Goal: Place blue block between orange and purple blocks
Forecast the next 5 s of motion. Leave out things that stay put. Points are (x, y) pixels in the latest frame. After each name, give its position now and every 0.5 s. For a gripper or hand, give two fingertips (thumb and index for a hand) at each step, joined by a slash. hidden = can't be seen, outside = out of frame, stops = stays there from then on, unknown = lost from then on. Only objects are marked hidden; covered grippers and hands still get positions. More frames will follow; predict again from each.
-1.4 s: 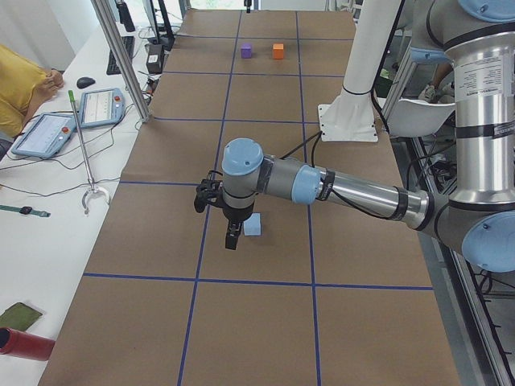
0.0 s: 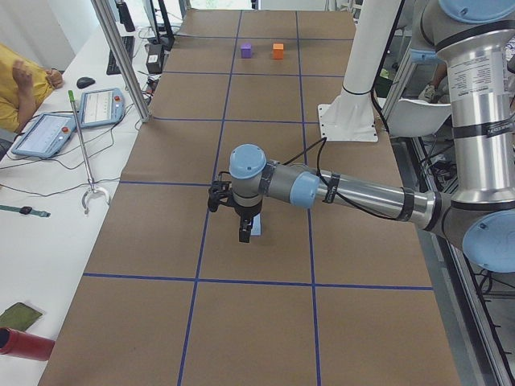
light blue block: (252, 224) (252, 224) (252, 224) (252, 220) (251, 201) (250, 182) (258, 133) (262, 109) (262, 102) stops
left gripper: (244, 241)/(246, 230) (245, 239)/(247, 228) (246, 238)/(247, 226) (247, 231)/(248, 220) (248, 210)/(249, 200) (249, 189)/(249, 180) (259, 139)/(257, 132) (263, 114)/(261, 108) (264, 106)/(261, 100) (265, 97)/(263, 91) (266, 88)/(265, 83)
right gripper: (253, 9)/(253, 6) (253, 9)/(253, 7) (253, 9)/(253, 7) (253, 10)/(253, 7) (253, 10)/(253, 8) (253, 11)/(253, 9) (255, 15)/(254, 12) (256, 18)/(255, 15) (258, 20)/(255, 17) (258, 27)/(255, 25) (258, 40)/(255, 37)
hand on the left: (24, 64)/(18, 61) (17, 59)/(12, 56) (9, 54)/(5, 51) (7, 53)/(6, 50) (23, 62)/(25, 62) (39, 70)/(44, 74) (50, 76)/(54, 81) stops

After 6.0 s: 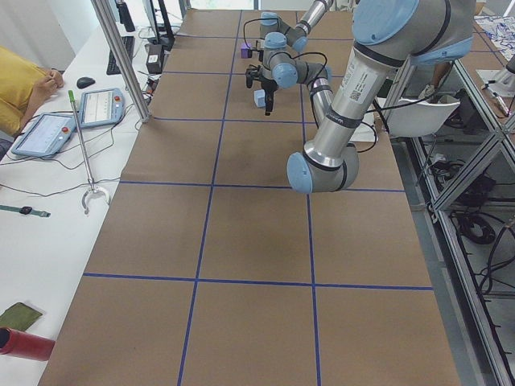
light blue block: (262, 98) (262, 98) (262, 98) (262, 98) (262, 98) (259, 82) (256, 55) (258, 53) (260, 52) stops
right gripper: (266, 62)/(262, 59) (266, 72)/(262, 68) (265, 82)/(262, 77) (265, 91)/(261, 86) (264, 100)/(261, 95) (260, 86)/(258, 80) (256, 61)/(256, 54) (258, 58)/(258, 52) (260, 56)/(260, 50) stops

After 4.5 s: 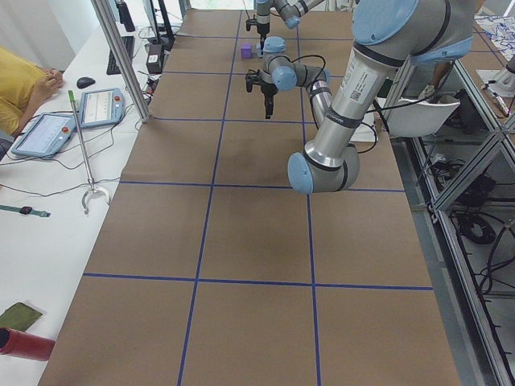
left gripper: (268, 118)/(269, 113) (268, 118)/(269, 113) (267, 119)/(268, 114) (263, 123)/(264, 117) (259, 127)/(260, 121) (243, 156)/(246, 150) (214, 203)/(221, 205) (217, 225)/(224, 227) (222, 246)/(229, 247) (226, 262)/(234, 263) (228, 263)/(235, 264)
right gripper: (262, 55)/(262, 49) (263, 55)/(263, 49) (263, 49)/(263, 44) (261, 34)/(262, 29) (260, 18)/(261, 15) (253, 6)/(253, 4) outside outside outside outside outside
hand on the left: (52, 76)/(57, 81) (52, 76)/(58, 81) (52, 75)/(58, 81) (53, 75)/(59, 80) (53, 74)/(59, 80) (53, 73)/(60, 79) (53, 73)/(60, 78) (53, 73)/(59, 78) (53, 73)/(59, 78) (51, 72)/(57, 77) (45, 68)/(51, 74)

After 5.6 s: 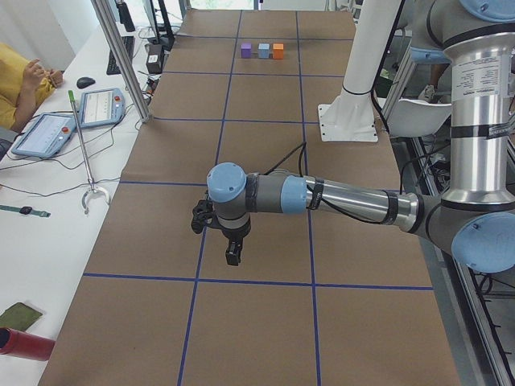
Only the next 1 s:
hand on the left: (37, 63)/(43, 70) (27, 58)/(33, 64) (18, 54)/(24, 58)

